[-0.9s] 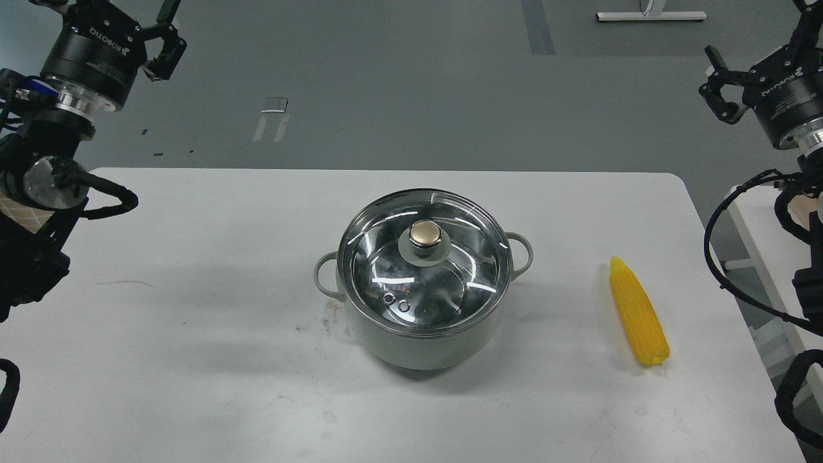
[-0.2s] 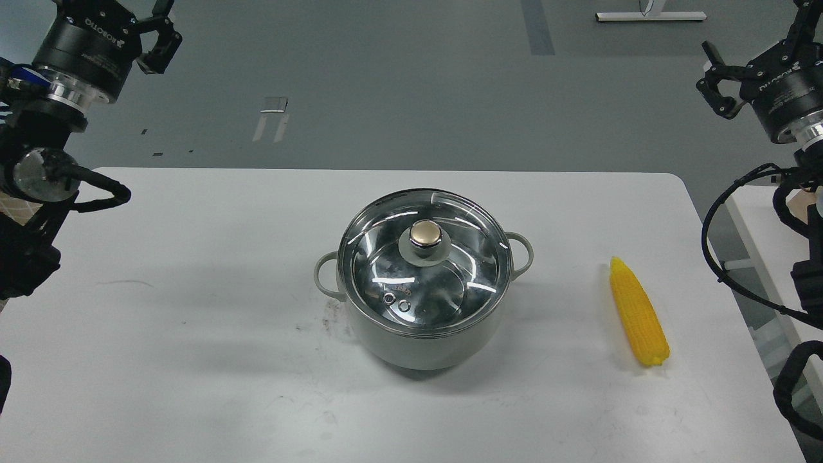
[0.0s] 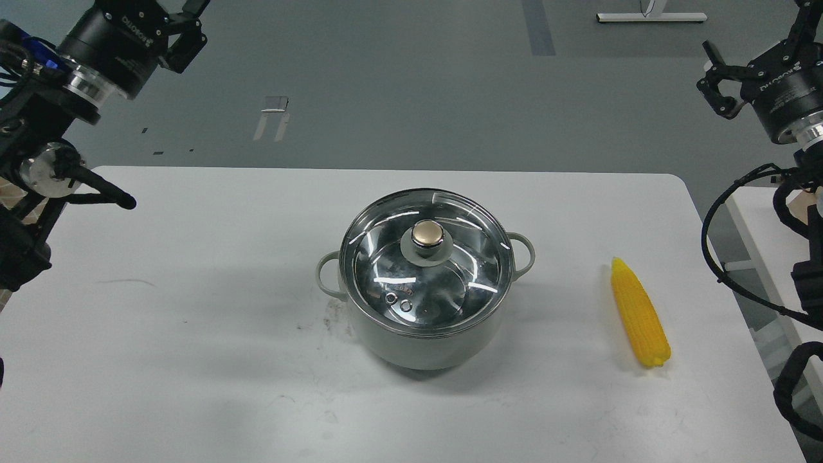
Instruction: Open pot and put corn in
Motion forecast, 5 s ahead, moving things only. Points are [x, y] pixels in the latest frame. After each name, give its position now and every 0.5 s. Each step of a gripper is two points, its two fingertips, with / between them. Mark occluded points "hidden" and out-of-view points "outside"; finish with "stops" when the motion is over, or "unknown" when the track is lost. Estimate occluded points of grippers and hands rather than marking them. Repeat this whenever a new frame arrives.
glass pot lid with metal knob: [426, 260] [426, 260] [426, 260] [426, 260] [426, 260] [429, 249] [324, 205] [196, 229] [161, 276] [167, 294] [170, 298]
robot's left gripper: outside [411, 88]/[379, 67] [472, 229]/[449, 180] [472, 256]/[452, 217] [455, 239]/[442, 216] [452, 235]/[447, 225] [363, 154]/[357, 144] [179, 195]/[170, 190] [178, 245]/[168, 242] [184, 263]/[153, 255] [183, 236]/[142, 228]
robot's right gripper: outside/[714, 37] outside/[722, 37] outside/[724, 40] outside/[721, 48] outside/[719, 48] outside/[719, 47] [802, 2]/[722, 53] [795, 13]/[718, 63] [792, 24]/[716, 72] [785, 33]/[710, 81] [786, 38]/[712, 86]

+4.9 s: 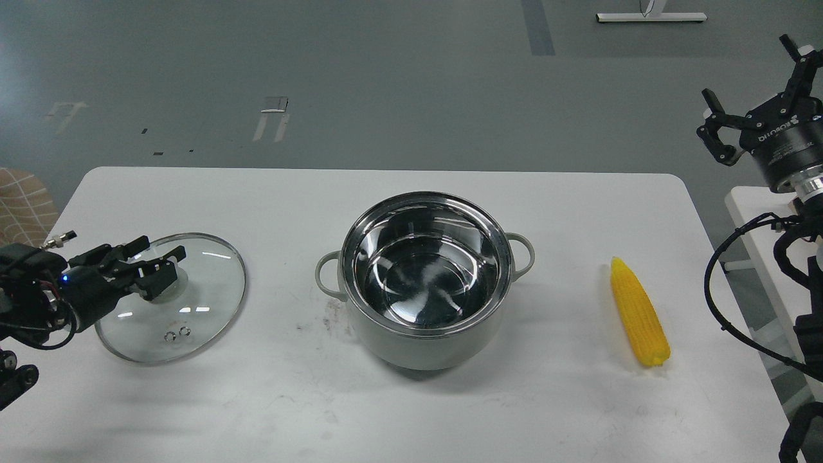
yellow corn cob: [639, 313] [639, 313] [639, 313] [639, 313] [640, 316] [604, 291] [516, 267] [433, 246] [434, 272] [432, 283] [432, 283]
robot's left gripper: [186, 255]/[148, 245] [169, 33]/[155, 65] outside outside outside outside outside outside outside outside outside
robot's right gripper: [787, 37]/[712, 85] [781, 23]/[728, 88] [687, 150]/[713, 184] [622, 259]/[661, 267] [611, 297]/[634, 300] [627, 250]/[629, 250] [478, 148]/[483, 149] [408, 231]/[442, 228] [407, 232]/[449, 229] outside/[517, 6] outside

